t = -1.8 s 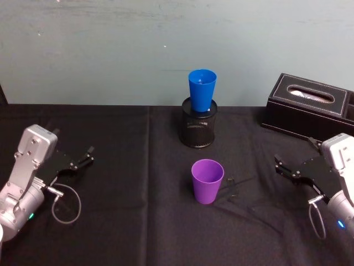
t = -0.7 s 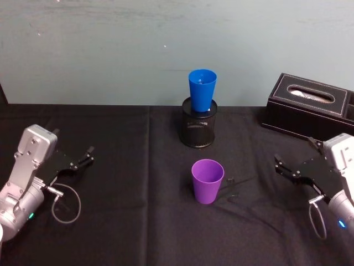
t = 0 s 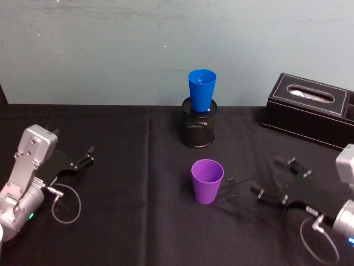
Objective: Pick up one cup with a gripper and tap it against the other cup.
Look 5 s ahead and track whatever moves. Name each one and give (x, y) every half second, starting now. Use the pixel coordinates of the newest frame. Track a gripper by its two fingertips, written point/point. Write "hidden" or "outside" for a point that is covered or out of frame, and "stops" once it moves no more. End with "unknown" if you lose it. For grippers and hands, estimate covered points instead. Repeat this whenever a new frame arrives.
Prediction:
robot's right gripper: (253, 187)/(276, 162) (233, 210)/(250, 182) (218, 202)/(235, 175) (201, 198)/(219, 172) (198, 189)/(217, 165) (197, 189)/(215, 166) (197, 189)/(215, 165) (198, 186)/(213, 167) stops

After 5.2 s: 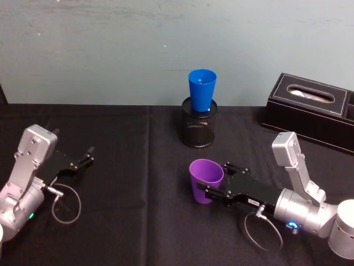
purple plastic cup: (206, 181) (205, 173) (207, 144) (205, 138) (205, 136) (205, 136) (205, 136) (205, 136) (202, 113) (201, 105) (198, 99)
robot's right gripper: (199, 185)/(212, 168) (198, 178)/(212, 161) (200, 147)/(214, 130) (198, 140)/(211, 122) (198, 139)/(211, 122) (198, 139)/(211, 122) (198, 139)/(211, 122) (198, 139)/(211, 122) (194, 114)/(211, 100) (192, 105)/(209, 93) (189, 98)/(206, 87)

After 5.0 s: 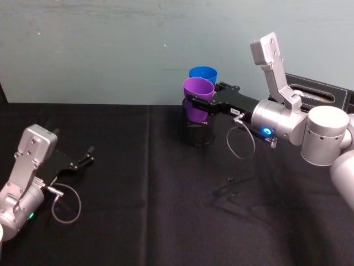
purple plastic cup: (198, 99) (201, 94) (201, 94) (201, 94) (201, 94) (201, 94) (201, 94) (201, 97) (204, 108) (205, 123) (206, 138)
robot's right gripper: (189, 98)/(206, 87) (192, 92)/(209, 83) (192, 93)/(209, 83) (192, 93)/(209, 83) (192, 93)/(209, 83) (192, 93)/(209, 83) (192, 93)/(209, 83) (192, 96)/(209, 86) (196, 105)/(212, 94) (199, 116)/(214, 103) (199, 141)/(213, 124)

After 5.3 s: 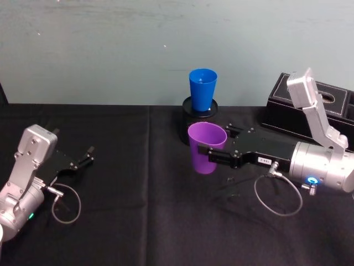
purple plastic cup: (206, 147) (206, 148) (206, 148) (206, 148) (205, 150) (204, 159) (204, 165) (204, 171) (204, 174) (205, 177) (205, 177)
robot's right gripper: (200, 149)/(213, 132) (199, 151)/(212, 134) (199, 150)/(213, 133) (199, 150)/(213, 133) (198, 148)/(211, 130) (196, 161)/(209, 144) (198, 173)/(210, 155) (199, 175)/(211, 157) (199, 180)/(210, 162) stops

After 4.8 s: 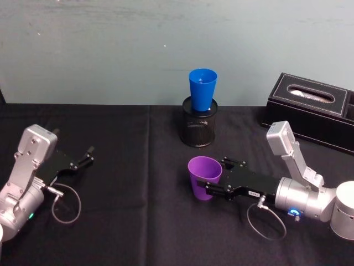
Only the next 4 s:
robot's right gripper: (199, 182)/(211, 164) (199, 183)/(211, 165) (199, 182)/(211, 165) (199, 182)/(211, 165) (198, 183)/(214, 158) (216, 143)/(241, 125) (245, 139)/(274, 129) stops

